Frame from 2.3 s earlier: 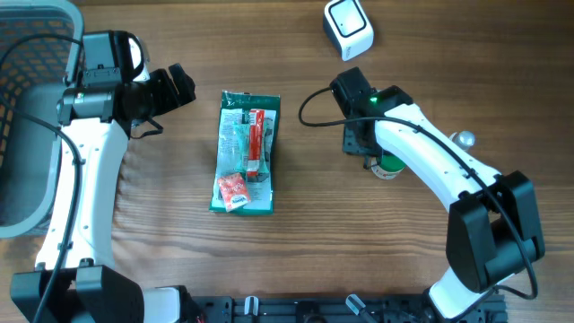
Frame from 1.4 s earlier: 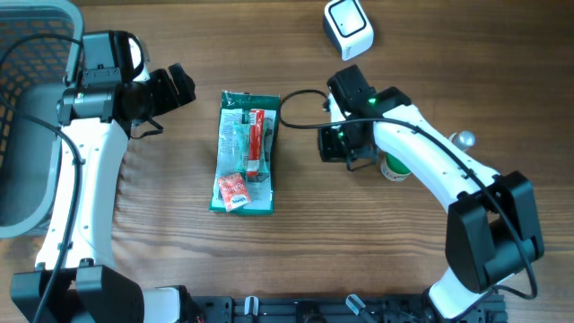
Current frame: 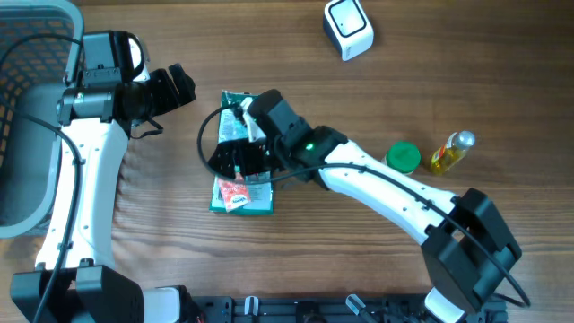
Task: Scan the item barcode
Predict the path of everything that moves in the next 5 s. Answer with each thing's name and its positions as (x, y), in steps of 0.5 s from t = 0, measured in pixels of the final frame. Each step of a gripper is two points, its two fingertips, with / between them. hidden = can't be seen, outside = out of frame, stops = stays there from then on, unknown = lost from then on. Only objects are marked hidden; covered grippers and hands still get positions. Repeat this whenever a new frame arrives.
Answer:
red stick packet: hidden (255, 143) (255, 143) (255, 143) (255, 142) (255, 140) (257, 158) (264, 204) (266, 186) (274, 127) (289, 121)
robot's right gripper: (212, 164)/(245, 158) (237, 154)/(258, 153) (243, 161)/(261, 162) (247, 165)/(260, 166) (248, 165)/(258, 166) (254, 167)/(255, 167) (257, 172)/(258, 171) (289, 223)/(289, 222) (289, 222)/(289, 222) (283, 153)/(283, 152) (293, 146)/(294, 146)

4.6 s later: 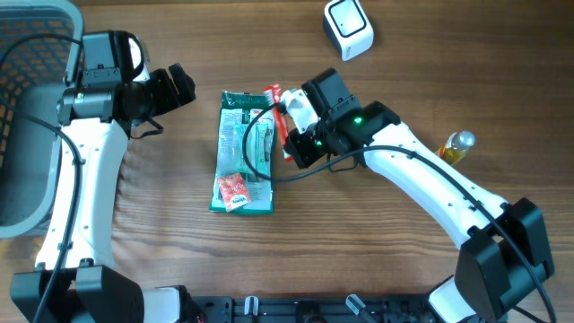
red stick packet: (281, 123) (291, 120) (291, 120) (291, 120) (294, 148) (299, 190) (299, 190) (299, 190) (299, 190) (298, 188) (295, 176)
robot's right gripper: (288, 148)/(288, 148) (293, 146)/(294, 146) (293, 146)/(294, 146) (293, 146)/(294, 146) (293, 146)/(295, 145) (338, 67)/(339, 67) (313, 165)/(327, 159) (307, 205)/(321, 198) (309, 212)/(322, 205) (309, 211)/(320, 206) (316, 206)/(316, 206)

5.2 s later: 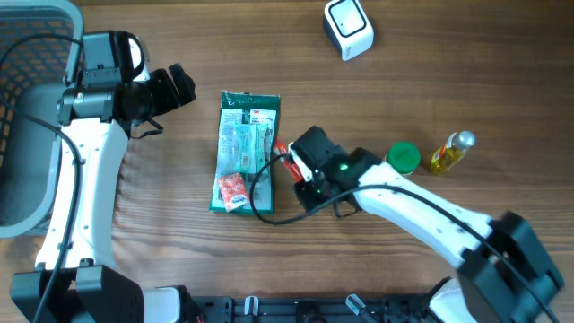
red stick packet: (293, 170) (271, 175) (247, 197) (249, 195) (279, 142) (318, 30) (340, 23) (354, 25) (357, 35) (354, 74) (352, 113)
robot's right gripper: (306, 193)/(306, 192) (287, 193)/(287, 193) (265, 220)/(265, 219) (267, 221)/(267, 220) (294, 160)/(295, 159) (346, 43)/(347, 42) (360, 36)/(361, 36) (370, 42)/(370, 41) (374, 42)/(375, 41) (370, 28)/(370, 28) (360, 111)/(361, 111)

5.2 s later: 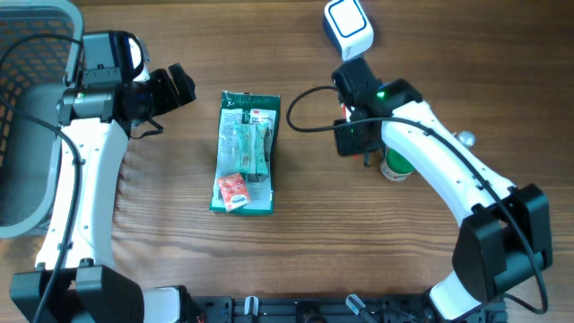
green-lidded jar: (400, 161) (402, 161) (412, 161) (420, 161) stops
red stick packet: (352, 128) (369, 147) (386, 156) (386, 151) (379, 154) stops
robot's right gripper: (353, 147)/(354, 147) (367, 175)/(368, 175) (397, 173)/(397, 173) (386, 165)/(387, 165) (375, 174)/(381, 174) (355, 164)/(370, 164) (268, 164)/(282, 162) (235, 180)/(253, 174) (238, 182)/(254, 177) (238, 186)/(253, 181) (238, 192)/(248, 189)

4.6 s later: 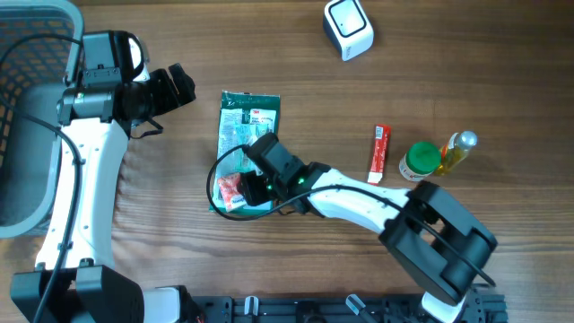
small red tissue pack: (233, 191) (233, 192) (232, 192) (248, 183) (263, 175) (276, 172) (274, 179) (273, 184) stops
robot's right gripper: (239, 189)/(252, 185) (238, 192)/(248, 189) (236, 192)/(245, 189) (241, 193)/(244, 192) (264, 175)/(265, 175) (290, 175)/(290, 175) (281, 179)/(281, 179) (278, 183)/(285, 183) (277, 182)/(289, 181) (272, 185)/(282, 185) (274, 187)/(284, 185)

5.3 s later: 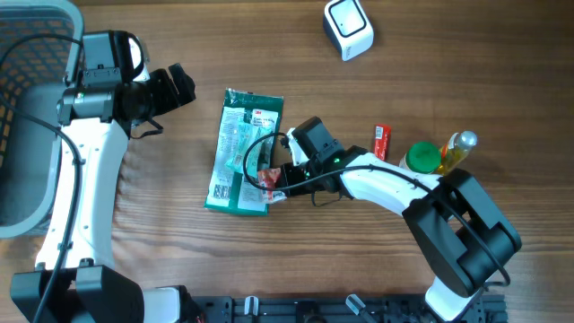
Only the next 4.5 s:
small red tissue pack: (273, 185) (269, 184) (266, 184) (281, 183) (305, 182) (314, 185) (315, 189) (314, 179) (319, 167) (309, 175)
robot's right gripper: (277, 186)/(280, 186) (278, 186)/(279, 186) (269, 185)/(269, 185) (289, 182)/(290, 182) (319, 181)/(319, 181) (325, 186)/(325, 186) (325, 186)/(325, 186) (323, 180)/(323, 180) (330, 167)/(330, 167) (316, 177)/(317, 177)

